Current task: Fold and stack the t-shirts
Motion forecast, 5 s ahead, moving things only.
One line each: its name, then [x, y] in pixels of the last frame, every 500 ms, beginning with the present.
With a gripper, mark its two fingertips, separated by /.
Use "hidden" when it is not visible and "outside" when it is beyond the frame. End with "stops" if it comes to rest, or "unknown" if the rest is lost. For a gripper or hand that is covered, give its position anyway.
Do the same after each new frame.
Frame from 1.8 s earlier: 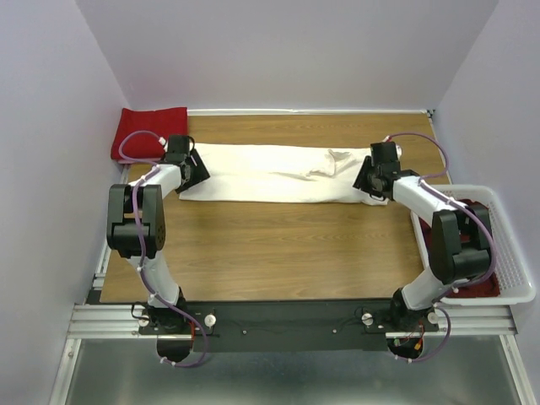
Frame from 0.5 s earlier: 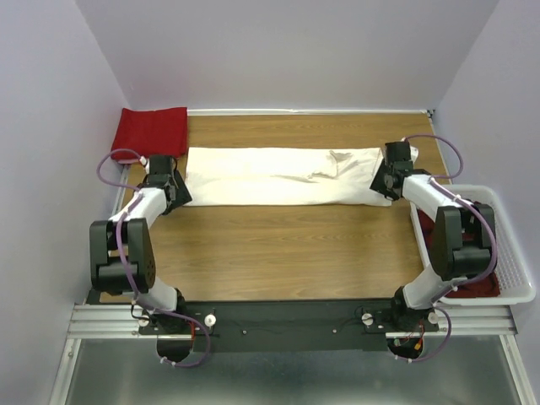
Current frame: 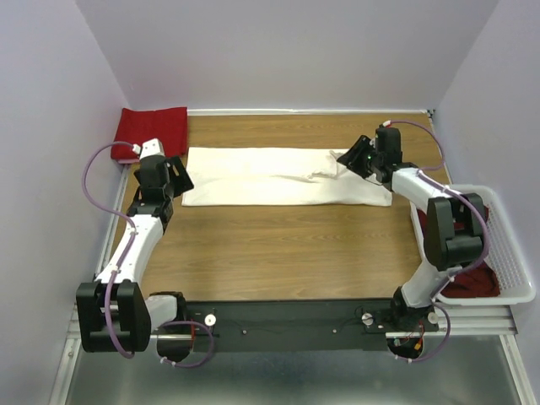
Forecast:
robot's left gripper: [164, 185]/[186, 177] [177, 187]/[199, 182] [179, 184]/[200, 180] [182, 184]/[203, 180] [218, 177]/[238, 177] [223, 180]/[243, 181] [223, 182]/[243, 183] [223, 181]/[243, 182] [223, 180]/[243, 181] [224, 180]/[244, 182] [277, 177]/[295, 180]
robot's right gripper: [339, 160]/[347, 166] [329, 170]/[335, 177] [326, 173]/[326, 173] [323, 183]/[327, 187] [324, 142]/[332, 146] [316, 157]/[326, 158] [320, 168]/[323, 168] [330, 164]/[330, 164] [333, 188]/[335, 189] [335, 186]/[339, 188] [336, 183]/[340, 185]

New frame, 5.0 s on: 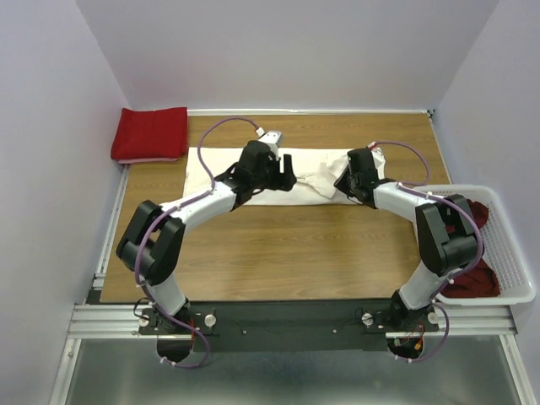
robot's left gripper: [277, 177]/[295, 180] [314, 184]/[327, 186] [319, 195]/[326, 196] stops
robot's right gripper: [336, 183]/[340, 185] [337, 182]/[341, 185] [334, 161]/[341, 163] [337, 145]/[346, 146] [330, 154]/[337, 155] [331, 158]/[335, 158] [335, 165]/[339, 165] [348, 171]/[348, 171] [360, 161]/[360, 161] [361, 174]/[369, 175] [366, 159]/[376, 162]

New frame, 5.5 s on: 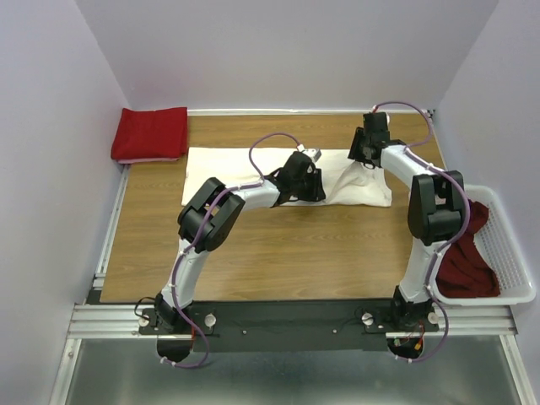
robot's left gripper: [317, 196]/[324, 197] [316, 196]/[323, 197] [308, 190]/[318, 191] [306, 187]/[317, 189] [308, 188]/[319, 191] [316, 187]/[328, 193] [320, 191]/[331, 198] [327, 196]/[334, 202] [326, 199]/[326, 199] [323, 178]/[323, 178] [311, 160]/[311, 160]
robot's right gripper: [351, 156]/[362, 159] [360, 176]/[372, 178] [364, 197]/[374, 200] [364, 177]/[370, 184] [363, 179]/[367, 186] [363, 183]/[365, 187] [365, 182]/[365, 182] [368, 178]/[368, 178] [368, 178]/[368, 178] [368, 160]/[368, 160] [363, 155]/[363, 155]

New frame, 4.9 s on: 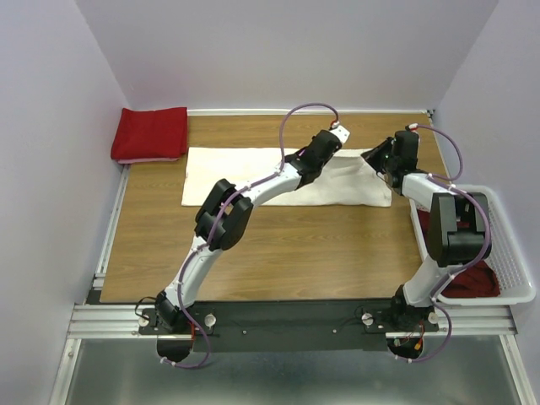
white t-shirt: [286, 176] [286, 176] [286, 176] [286, 176] [286, 176] [285, 175] [282, 178] [283, 210] [289, 211] [292, 211] [300, 199]
robot's left gripper: [311, 157]/[311, 157] [312, 182]/[312, 182] [317, 185]/[317, 185] [315, 190]/[317, 192] [305, 175]/[314, 183] [250, 159]/[258, 162] [246, 172]/[253, 174] [266, 224]/[273, 226] [286, 212]/[295, 213] [233, 182]/[250, 181] [211, 190]/[232, 188]
robot's right gripper: [363, 155]/[363, 155] [367, 168]/[367, 168] [372, 182]/[372, 182] [373, 191]/[374, 191] [367, 181]/[373, 185] [355, 188]/[360, 192] [351, 170]/[356, 174] [333, 144]/[338, 148] [330, 136]/[335, 139] [328, 143]/[333, 145] [329, 160]/[333, 163]

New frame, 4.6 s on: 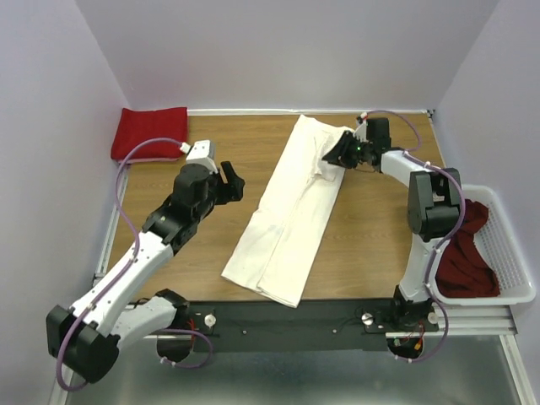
white t-shirt: [292, 211] [302, 197] [310, 191] [310, 191] [310, 191] [310, 191] [310, 191] [310, 192] [309, 192] [308, 187] [308, 179]
robot's left gripper: [222, 183]/[243, 181] [215, 191]/[236, 190] [234, 209]/[254, 212] [247, 243]/[265, 246] [247, 249]/[264, 252] [248, 249]/[265, 253] [251, 252]/[264, 255] [257, 254]/[262, 255] [269, 287]/[269, 287] [273, 240]/[273, 240] [276, 184]/[276, 184]
robot's right gripper: [324, 159]/[328, 161] [332, 152]/[336, 155] [338, 153]/[345, 157] [322, 257]/[335, 258] [317, 274]/[331, 276] [322, 272]/[334, 273] [326, 272]/[326, 272] [326, 272]/[326, 272] [331, 278]/[331, 278] [344, 250]/[344, 250] [347, 190]/[347, 190]

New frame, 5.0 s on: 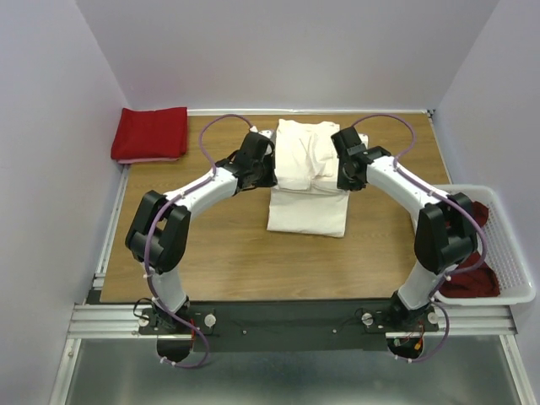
robot's left gripper: [276, 182]/[276, 182] [273, 177]/[273, 177] [267, 172]/[276, 172] [291, 210]/[291, 210] [291, 213]/[291, 213] [286, 216]/[286, 216] [279, 230]/[279, 230] [272, 222]/[272, 222] [251, 198]/[263, 196] [199, 179]/[224, 177] [192, 185]/[218, 183]
robot's right gripper: [347, 188]/[347, 188] [343, 181]/[343, 181] [343, 176]/[347, 177] [317, 191]/[317, 191] [318, 162]/[319, 162] [318, 174]/[320, 174] [329, 219]/[330, 220] [326, 209]/[328, 211] [291, 220]/[292, 223] [279, 197]/[280, 199] [259, 209]/[260, 211]

